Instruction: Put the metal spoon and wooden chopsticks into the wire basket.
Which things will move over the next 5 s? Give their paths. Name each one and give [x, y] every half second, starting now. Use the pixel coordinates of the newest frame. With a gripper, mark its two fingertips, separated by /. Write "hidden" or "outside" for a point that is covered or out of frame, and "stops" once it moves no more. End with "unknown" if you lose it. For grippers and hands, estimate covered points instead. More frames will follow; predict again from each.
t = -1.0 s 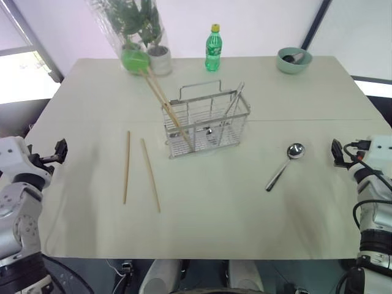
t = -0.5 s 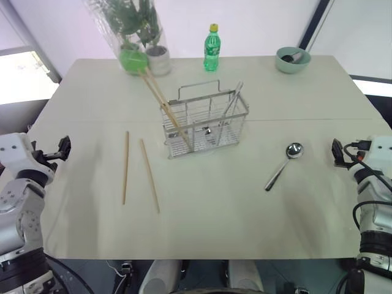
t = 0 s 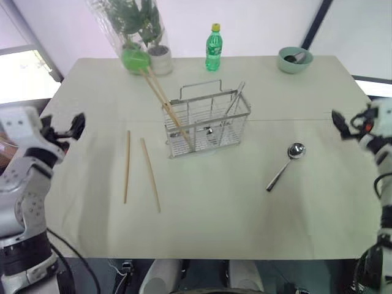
metal spoon: [286, 166] [282, 165] [277, 163] [268, 157] [254, 147] [239, 137] [226, 88] [219, 90] [222, 112] stops
wooden chopstick: [127, 167] [124, 168] stops
left gripper: [51, 115]/[83, 113] [114, 116]/[138, 129] [176, 132]/[190, 162] [185, 127]/[198, 159] [179, 112]/[193, 143] [173, 98]/[189, 127] [176, 96]/[192, 126] [152, 84]/[173, 106] [91, 62]/[122, 60] [93, 118]/[119, 120] [114, 139]/[132, 141]
right gripper: [333, 110]/[366, 113] [306, 114]/[333, 124] [277, 136]/[295, 157] [260, 142]/[275, 160] [249, 139]/[257, 151] [238, 136]/[239, 142] [225, 88]/[223, 92] [231, 58]/[227, 66] [257, 27]/[256, 42] [249, 100]/[255, 127] [256, 99]/[259, 126]

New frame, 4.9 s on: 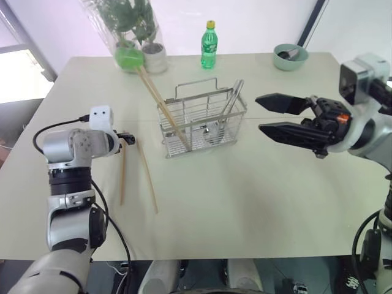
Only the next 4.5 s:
metal spoon: [222, 112] [229, 113] [229, 113] [229, 113] [229, 113] [229, 113] [229, 113] [230, 113] [232, 114] [234, 115]
wooden chopstick: [121, 168] [123, 167] [103, 111] [157, 39] [195, 96] [188, 106] [190, 106] [190, 106] [193, 106] [195, 106]
wooden chopstick: [147, 176] [152, 175] [152, 175] [152, 175] [152, 175] [152, 175] [152, 175] [151, 162] [146, 100] [140, 38]
left gripper: [113, 138]/[134, 141] [120, 143]/[125, 143] [84, 80]/[89, 80] [138, 0]/[143, 0] [176, 28]/[203, 25] [131, 26]/[162, 24] [116, 128]/[138, 126] [133, 136]/[146, 135] [122, 68]/[131, 67] [112, 0]/[117, 0]
right gripper: [255, 100]/[258, 127] [260, 98]/[262, 124] [263, 96]/[264, 119] [267, 96]/[265, 117] [277, 92]/[272, 111] [277, 90]/[273, 107] [270, 91]/[267, 109] [269, 93]/[265, 110] stops

